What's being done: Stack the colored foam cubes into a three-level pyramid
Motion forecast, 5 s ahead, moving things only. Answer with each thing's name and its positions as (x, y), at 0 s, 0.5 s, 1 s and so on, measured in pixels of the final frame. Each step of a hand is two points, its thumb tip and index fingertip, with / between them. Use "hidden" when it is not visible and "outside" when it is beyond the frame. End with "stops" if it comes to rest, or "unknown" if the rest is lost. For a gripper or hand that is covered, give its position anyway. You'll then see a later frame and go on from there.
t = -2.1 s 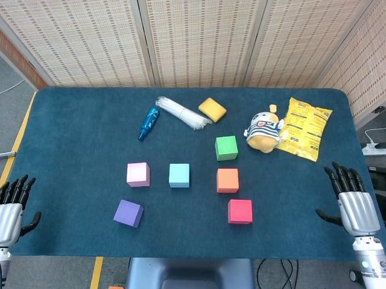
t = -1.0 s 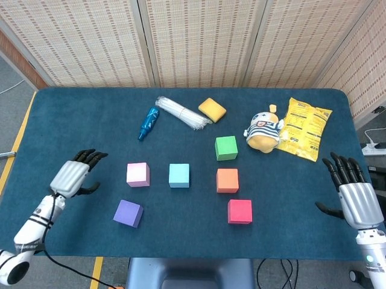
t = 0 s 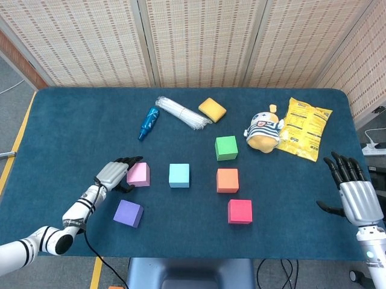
light pink foam cube: (138, 175) (145, 175) (154, 175) (157, 175) (159, 175) (159, 175) (158, 175) (157, 175) (158, 175) (160, 176) (161, 176)
left robot hand: (134, 186)/(143, 158) (144, 184)/(151, 162) (153, 184)/(162, 162) (156, 184)/(165, 163) (157, 184)/(166, 163) (158, 185)/(168, 162) (157, 187)/(168, 160) (150, 185)/(162, 157) (142, 178)/(154, 151) (150, 182)/(164, 153) (141, 174)/(151, 145)
right robot hand: (317, 202)/(324, 158) (319, 202)/(327, 158) (323, 202)/(332, 158) (326, 202)/(336, 158) (327, 202)/(338, 158) (328, 202)/(339, 158) (328, 202)/(339, 158) (328, 202)/(339, 158) (326, 202)/(338, 158) (329, 202)/(340, 158) (312, 204)/(315, 160)

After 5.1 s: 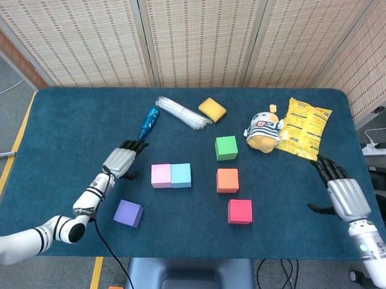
orange foam cube: (227, 181) (227, 181) (227, 181) (220, 179) (207, 176) (201, 175) (200, 175) stops
left robot hand: (139, 173)/(149, 144) (107, 175)/(115, 144) (100, 180)/(108, 148) (100, 184)/(107, 151) (99, 184)/(106, 152) (98, 184)/(106, 152) (100, 184)/(107, 152) (100, 185)/(107, 153) (99, 185)/(107, 153) (99, 185)/(106, 153) (97, 191)/(106, 162)
right robot hand: (308, 205)/(310, 161) (259, 198)/(252, 163) (238, 194)/(233, 166) (224, 190)/(221, 165) (210, 185)/(207, 161) (204, 184)/(200, 161) (203, 184)/(200, 161) (203, 185)/(199, 162) (202, 185)/(198, 162) (203, 187)/(194, 158) (215, 186)/(205, 149)

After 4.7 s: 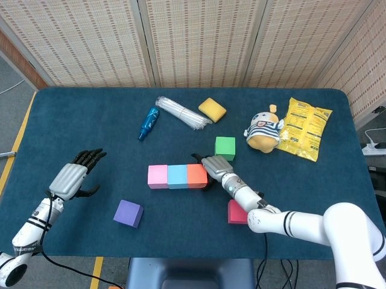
purple foam cube: (128, 214) (128, 214) (128, 214) (128, 214) (129, 208) (133, 190) (153, 174) (163, 167) (164, 169) stops
left robot hand: (99, 185)/(106, 154) (96, 194)/(107, 168) (99, 209)/(113, 184) (110, 223)/(127, 196) (120, 218)/(135, 193) (126, 200)/(134, 176) (148, 184)/(154, 159) (159, 177)/(165, 153) (160, 178)/(168, 155) stops
right robot hand: (203, 188)/(192, 155) (222, 184)/(213, 145) (253, 184)/(248, 142) (284, 191)/(285, 146) (290, 193)/(292, 149) (293, 192)/(296, 148) (300, 193)/(304, 148) (303, 193)/(308, 148) stops

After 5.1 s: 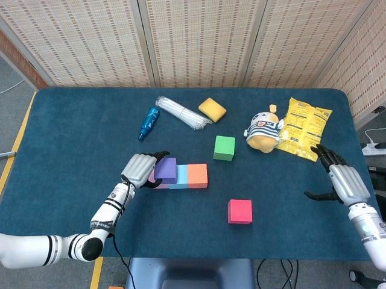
left robot hand: (162, 180)/(169, 154) (160, 182)/(171, 153) (159, 183)/(170, 152) (166, 181)/(178, 157) (169, 179)/(177, 157) (169, 179)/(176, 157) (169, 179)/(176, 157) (169, 179)/(176, 157) (169, 182)/(177, 151) (160, 181)/(169, 148) (123, 176)/(126, 142)
right robot hand: (305, 193)/(311, 148) (305, 193)/(311, 148) (305, 193)/(311, 148) (306, 193)/(312, 148) (306, 192)/(312, 148) (307, 192)/(312, 148) (307, 192)/(312, 148) (307, 192)/(312, 148) (306, 192)/(312, 147) (306, 191)/(312, 147) (265, 188)/(260, 147)

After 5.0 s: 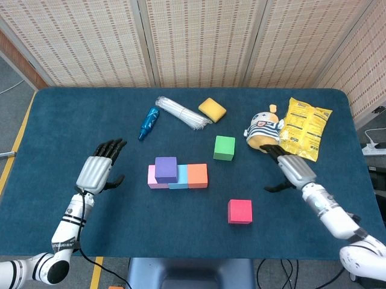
green foam cube: (224, 148) (224, 148) (224, 148) (222, 147) (212, 156) (199, 164) (192, 169) (189, 170) stops
left robot hand: (123, 176)/(126, 142) (109, 178)/(110, 145) (102, 179)/(100, 147) (93, 178)/(89, 146) (92, 182)/(91, 151) (92, 187)/(92, 156) (90, 189)/(89, 158) stops
right robot hand: (265, 188)/(260, 147) (237, 170)/(230, 133) (230, 161)/(223, 130) (226, 157)/(221, 132) (217, 167)/(211, 140) (204, 176)/(196, 148) (197, 180)/(188, 152) (194, 181)/(185, 153) stops

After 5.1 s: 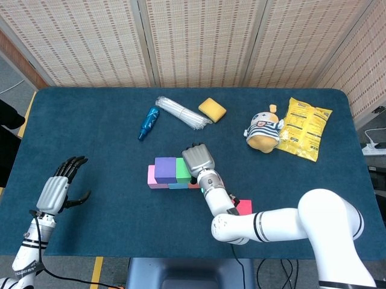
red foam cube: (240, 212) (240, 212) (240, 212) (240, 212) (240, 212) (240, 212) (239, 213) (221, 188) (190, 165) (178, 162) (176, 163)
left robot hand: (90, 191)/(87, 159) (90, 191)/(87, 159) (92, 190)/(88, 157) (87, 186)/(82, 153) (86, 186)/(80, 154) (84, 188)/(78, 155) (81, 188)/(74, 156) (83, 190)/(80, 159) (81, 194)/(83, 165) (77, 199)/(77, 169) (78, 200)/(77, 170)
right robot hand: (192, 182)/(183, 154) (193, 183)/(182, 152) (197, 184)/(183, 146) (212, 184)/(198, 144) (236, 205)/(222, 165) (251, 229)/(238, 194) (246, 225)/(239, 198) (229, 200)/(220, 172) (198, 177)/(188, 148) (185, 173)/(175, 145) (183, 174)/(173, 146)

